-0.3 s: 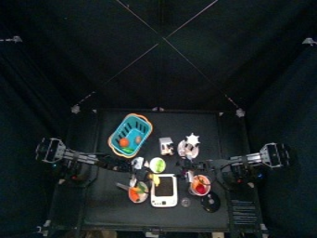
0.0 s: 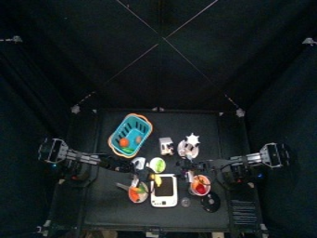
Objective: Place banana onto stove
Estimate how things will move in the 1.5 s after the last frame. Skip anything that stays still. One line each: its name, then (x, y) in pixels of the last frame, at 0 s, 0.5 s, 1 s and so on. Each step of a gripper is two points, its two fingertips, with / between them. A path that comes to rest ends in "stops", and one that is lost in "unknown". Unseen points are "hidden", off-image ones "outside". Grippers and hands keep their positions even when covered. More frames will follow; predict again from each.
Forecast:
yellow toy banana: (158, 180) (163, 190) (165, 194) (164, 193)
robot's left gripper: (156, 174)/(153, 183) (163, 185)/(159, 194) (166, 186)/(161, 196) (166, 181)/(163, 191)

